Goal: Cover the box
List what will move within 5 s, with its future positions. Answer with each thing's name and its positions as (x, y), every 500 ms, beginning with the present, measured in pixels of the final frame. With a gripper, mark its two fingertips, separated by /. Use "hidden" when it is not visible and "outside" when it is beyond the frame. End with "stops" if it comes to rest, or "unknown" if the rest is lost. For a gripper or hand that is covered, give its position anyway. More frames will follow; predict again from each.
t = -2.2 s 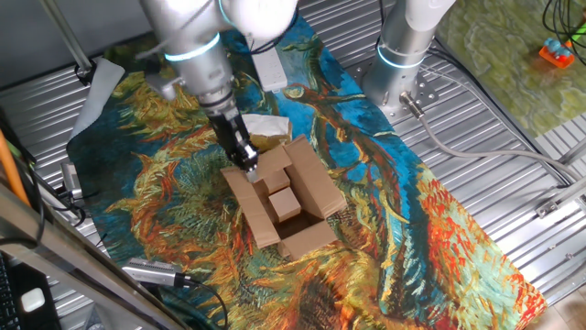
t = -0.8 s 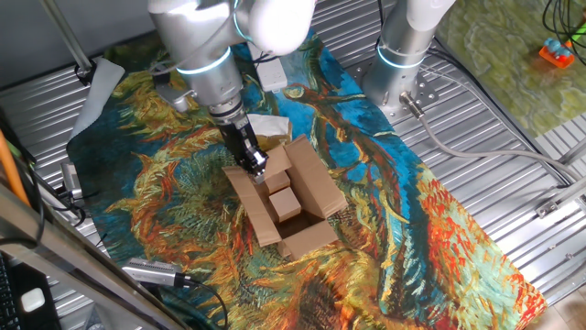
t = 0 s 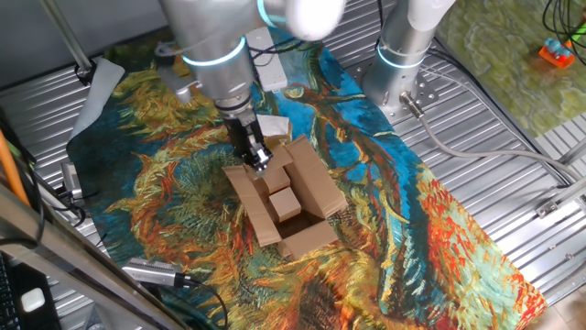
gripper: (260, 174)/(260, 174) (259, 175)/(259, 175) (253, 184)/(253, 184) (250, 190)/(250, 190) (249, 191)/(249, 191) (250, 190)/(250, 190) (250, 189)/(250, 189) (251, 189)/(251, 189) (250, 190)/(250, 190) (258, 203)/(258, 203) (270, 228)/(270, 228)

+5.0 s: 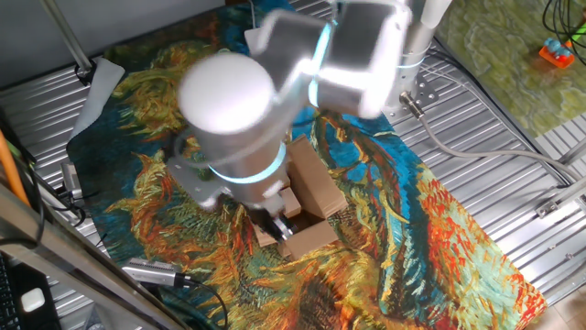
gripper: (270, 228)/(270, 228) (281, 236)/(281, 236) (282, 233)/(282, 233) (281, 234)/(281, 234) (281, 235)/(281, 235) (295, 249)/(295, 249) (296, 265)/(296, 265) stops

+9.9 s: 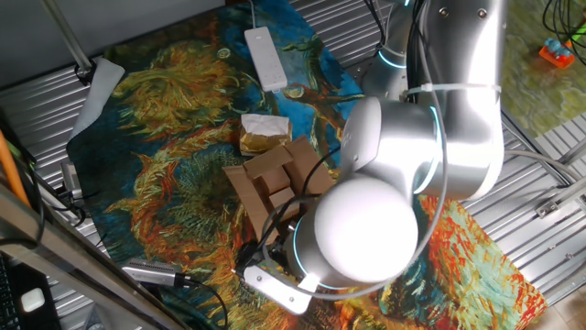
gripper: (294, 268)/(294, 268) (294, 267)/(294, 267) (294, 267)/(294, 267) (294, 267)/(294, 267) (294, 266)/(294, 266) (294, 268)/(294, 268) (295, 265)/(295, 265) (302, 250)/(302, 250) (291, 270)/(291, 270) (290, 273)/(290, 273) (299, 263)/(299, 263)

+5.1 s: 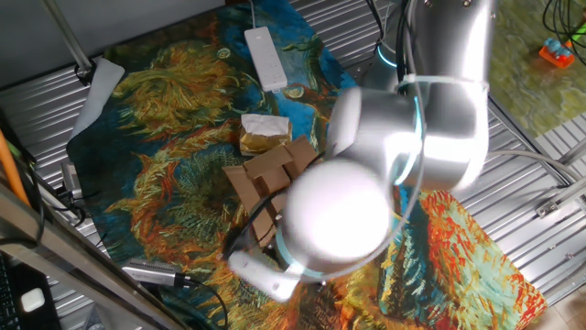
gripper: (295, 267)/(295, 267) (295, 268)/(295, 268) (296, 265)/(296, 265) (295, 268)/(295, 268) (295, 268)/(295, 268) (300, 270)/(292, 264) (295, 272)/(293, 272) (293, 266)/(293, 266) (297, 272)/(286, 264) (299, 270)/(282, 260) (296, 272)/(279, 262)

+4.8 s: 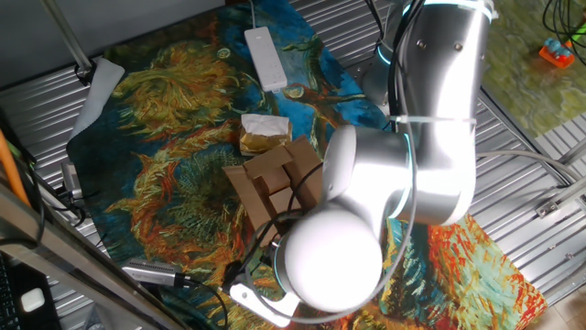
gripper: (297, 273)/(280, 263) (296, 270)/(279, 261) (293, 268)/(281, 261) (292, 263)/(283, 259) (295, 255)/(286, 251) (300, 247)/(292, 243) (312, 249)/(296, 240) (313, 254)/(289, 240) (295, 249)/(276, 240) (292, 248)/(274, 242) (298, 249)/(271, 241)

